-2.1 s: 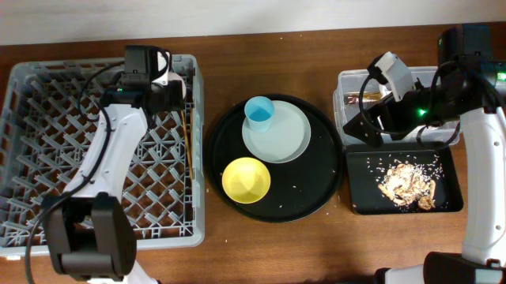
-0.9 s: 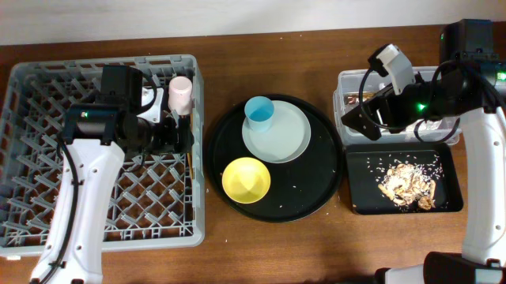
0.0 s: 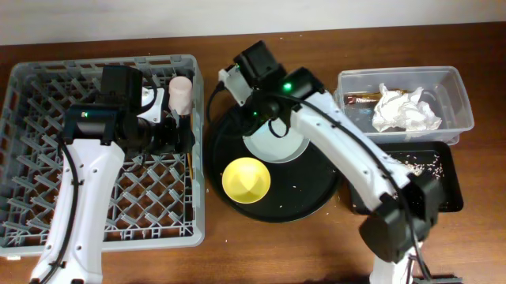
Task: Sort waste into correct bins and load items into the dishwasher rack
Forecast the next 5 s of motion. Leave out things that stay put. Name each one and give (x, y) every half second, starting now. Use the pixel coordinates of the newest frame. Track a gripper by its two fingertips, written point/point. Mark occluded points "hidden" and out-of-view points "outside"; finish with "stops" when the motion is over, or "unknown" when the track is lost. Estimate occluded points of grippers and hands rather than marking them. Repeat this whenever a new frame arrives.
blue cup: hidden hidden hidden hidden (295, 107) (257, 106) (252, 107) (252, 110) (257, 113) (252, 112) (212, 96)
robot's left gripper: (153, 145)/(193, 141) (153, 145)/(193, 141) (153, 145)/(193, 141) (154, 143)/(194, 138) (230, 98)/(237, 118) (251, 104)/(252, 132) (248, 107)/(249, 136) (253, 115)/(254, 134) (254, 116)/(256, 135) (253, 115)/(257, 133) (193, 95)/(209, 103)
robot's right gripper: (231, 123)/(245, 112) (243, 125)/(252, 118) (254, 125)/(254, 125) (294, 100)/(294, 100) (295, 112)/(295, 112) (272, 113)/(272, 113) (270, 113)/(270, 113) (268, 118)/(267, 113) (291, 102)/(291, 102) (269, 141)/(269, 141) (300, 133)/(310, 122)

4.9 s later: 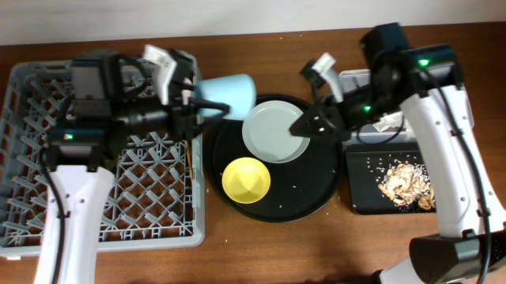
blue cup: (226, 97) (157, 90) (156, 110) (156, 115) (157, 119) stops
robot's left gripper: (215, 95)/(227, 108) (140, 97)/(163, 97) (140, 113)/(161, 111) (134, 115)/(163, 112) (128, 113)/(167, 107) (119, 124)/(160, 111) (119, 125)/(160, 111) (119, 125)/(161, 110) (207, 143)/(222, 142) (259, 183)/(276, 191) (257, 188)/(273, 196)
robot's right gripper: (291, 133)/(292, 130) (307, 138)/(327, 118) (307, 138)/(327, 118) (307, 138)/(327, 118) (307, 138)/(327, 118) (307, 138)/(327, 118) (308, 130)/(332, 112) (439, 111)/(474, 127) (467, 118)/(501, 140) stops

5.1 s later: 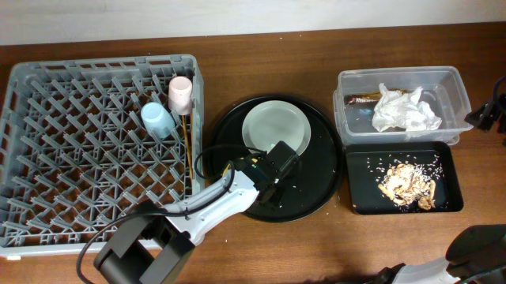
yellow bowl: (246, 180) (246, 180) (230, 165) (204, 141) (176, 133) (157, 144) (150, 152) (145, 160) (145, 160) (144, 163) (142, 166)
robot's left gripper: (257, 188)/(272, 196) (261, 189)/(268, 193) (262, 192)/(264, 193) (275, 162)/(275, 162) (175, 129)/(175, 129) (163, 137)/(163, 137) (130, 144)/(131, 140) (115, 151)/(115, 133) (162, 141)/(172, 140) (142, 167)/(142, 167) (136, 128)/(147, 123)

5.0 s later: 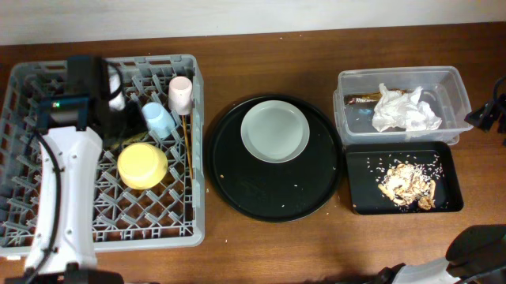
pale grey plate: (274, 132) (274, 132) (274, 132) (274, 132) (274, 132) (255, 97) (207, 86) (170, 117) (173, 135) (175, 146) (188, 150)
robot's left gripper: (130, 138)/(139, 134) (263, 100)/(287, 106) (291, 126)/(309, 133) (303, 138)/(321, 145) (304, 146)/(308, 148) (315, 119)/(315, 119) (198, 81)/(198, 81) (171, 106)/(171, 106) (166, 123)/(166, 123) (160, 129)/(170, 120) (145, 133)/(165, 124)

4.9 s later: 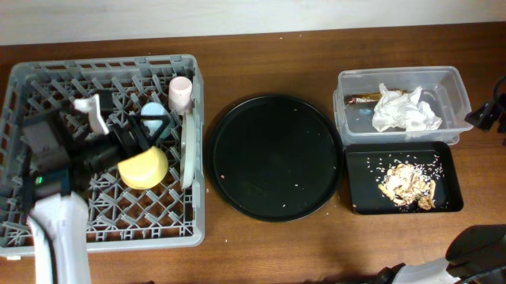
robot's left gripper: (149, 129)/(166, 119) (104, 166)/(139, 148) (102, 169)/(138, 150) (102, 170)/(138, 151) (102, 170)/(138, 151) (102, 171)/(138, 151) (102, 171)/(138, 151) (102, 171)/(138, 151) (102, 171)/(138, 151) (129, 180)/(167, 169) (147, 181)/(185, 183)
robot's right gripper: (467, 118)/(502, 140) (467, 118)/(501, 140) (460, 116)/(495, 137) (366, 143)/(412, 124) (387, 241)/(444, 194) (355, 181)/(410, 158) (340, 178)/(378, 167) stops

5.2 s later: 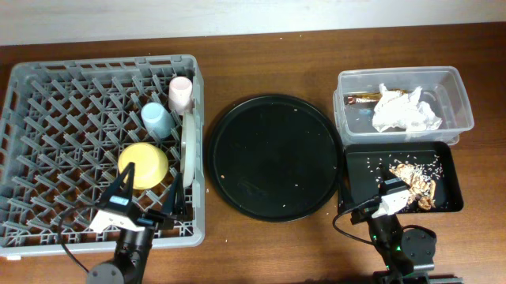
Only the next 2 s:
robot's left gripper: (133, 163)/(177, 172) (138, 182)/(176, 181) stops

